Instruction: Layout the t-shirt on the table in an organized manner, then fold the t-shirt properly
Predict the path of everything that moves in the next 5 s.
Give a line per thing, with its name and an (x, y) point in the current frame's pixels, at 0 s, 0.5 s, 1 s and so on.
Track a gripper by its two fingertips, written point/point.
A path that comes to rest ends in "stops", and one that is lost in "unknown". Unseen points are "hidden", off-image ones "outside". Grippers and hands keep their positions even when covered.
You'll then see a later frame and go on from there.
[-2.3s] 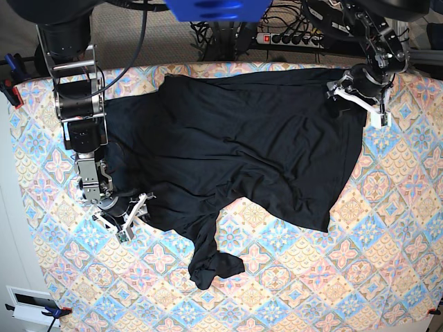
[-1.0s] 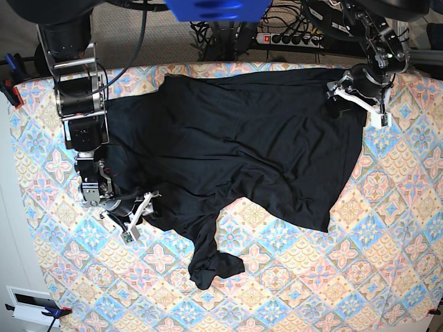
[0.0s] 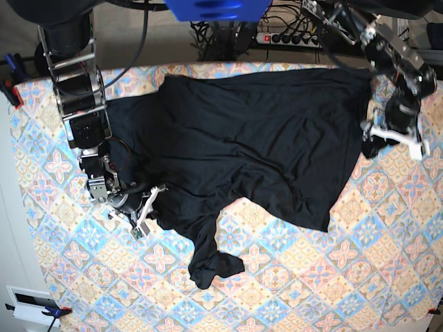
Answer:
robot's left gripper: (387, 145)/(367, 155) (379, 184)/(368, 200) (371, 188)/(363, 206) (342, 206)/(333, 225) (327, 211)/(313, 229) (314, 214)/(300, 230) (306, 214)/(293, 230) (296, 216)/(295, 217) (313, 216)/(312, 216) (345, 214)/(345, 215) (353, 221)/(353, 222)
robot's right gripper: (154, 220)/(153, 220) (154, 219)/(153, 220) (154, 219)/(153, 220) (154, 219)/(153, 220) (154, 219)/(153, 220) (154, 219)/(153, 220) (154, 219)/(153, 220) (155, 215)/(154, 215) (148, 218)/(147, 218) (133, 228)/(132, 228) (130, 244)/(129, 244)

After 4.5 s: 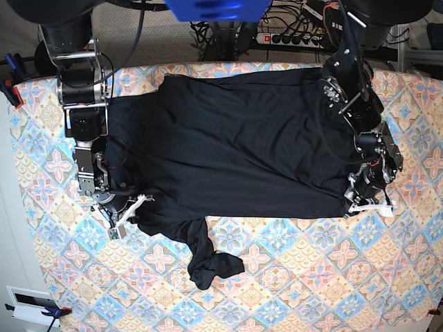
black long-sleeved t-shirt: (237, 151) (238, 157) (234, 158) (228, 156) (227, 155) (228, 156) (227, 157) (223, 151) (219, 147) stops
robot's left gripper: (345, 214)/(345, 215) (353, 221)/(353, 222) (355, 226)/(354, 227) (347, 209)/(346, 209) (356, 193)/(355, 194) (362, 203)/(361, 203) (364, 209)/(363, 210) (365, 189)/(363, 189) (362, 170)/(361, 170) (354, 156)/(353, 157) (362, 151)/(349, 153)
robot's right gripper: (133, 228)/(132, 228) (130, 244)/(129, 244) (126, 251)/(125, 250) (95, 253)/(94, 253) (106, 217)/(106, 217) (102, 239)/(102, 239) (102, 245)/(101, 245) (103, 212)/(103, 212) (89, 214)/(88, 214) (89, 211)/(89, 211) (93, 201)/(84, 201)

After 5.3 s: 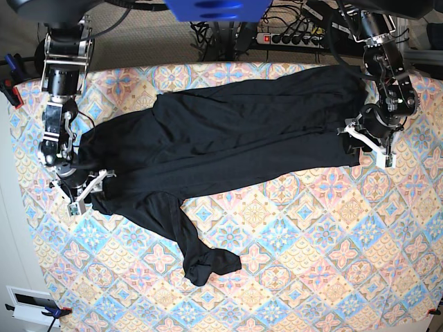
robot's left gripper: (365, 151)/(350, 153) (379, 149)/(365, 152) (380, 137)/(366, 141) (376, 134)/(363, 138) (383, 129)/(370, 133) stops
robot's right gripper: (93, 204)/(80, 204) (75, 219)/(61, 218) (131, 263)/(115, 261) (150, 263)/(134, 260) (152, 265)/(135, 265) (159, 251)/(141, 253) (180, 249)/(162, 252) (188, 250)/(170, 252) (190, 237)/(172, 239) (188, 238)/(175, 240) (179, 255)/(179, 255)

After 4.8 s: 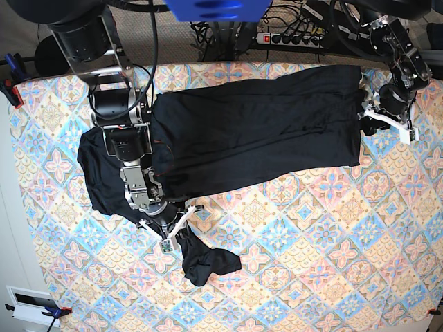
robot's right gripper: (181, 242)/(181, 242) (170, 238)/(169, 238) (161, 214)/(160, 214) (143, 210)/(143, 211) (138, 190)/(138, 190) (186, 168)/(185, 168) (189, 162)/(183, 165) (188, 173)/(172, 182) (210, 224)/(196, 226) (203, 249)/(192, 244) (192, 240)/(179, 239)

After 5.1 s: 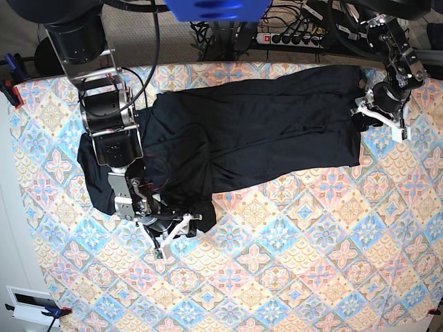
robot's right gripper: (190, 241)/(177, 241) (192, 231)/(179, 230) (192, 224)/(180, 223) (204, 220)/(191, 221) (204, 217)/(203, 217) (211, 245)/(210, 245) (196, 229)/(195, 229) (199, 178)/(198, 178) (284, 150)/(283, 151) (300, 158)/(299, 159) (320, 162)/(319, 163)

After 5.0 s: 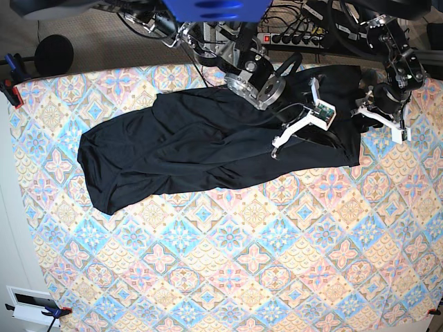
robot's left gripper: (375, 127)/(361, 131) (374, 127)/(361, 131) (370, 120)/(358, 125) (371, 124)/(358, 128) (371, 124)/(358, 128) (371, 124)/(358, 128) (369, 126)/(358, 131) (371, 111)/(351, 117) (376, 110)/(360, 116) (366, 113)/(349, 118) (350, 116)/(335, 122)
robot's right gripper: (320, 162)/(319, 163) (308, 174)/(307, 175) (321, 187)/(320, 188) (328, 165)/(328, 166) (325, 156)/(323, 159) (353, 113)/(348, 126) (301, 191)/(290, 201) (289, 197)/(278, 206) (283, 192)/(271, 201) stops

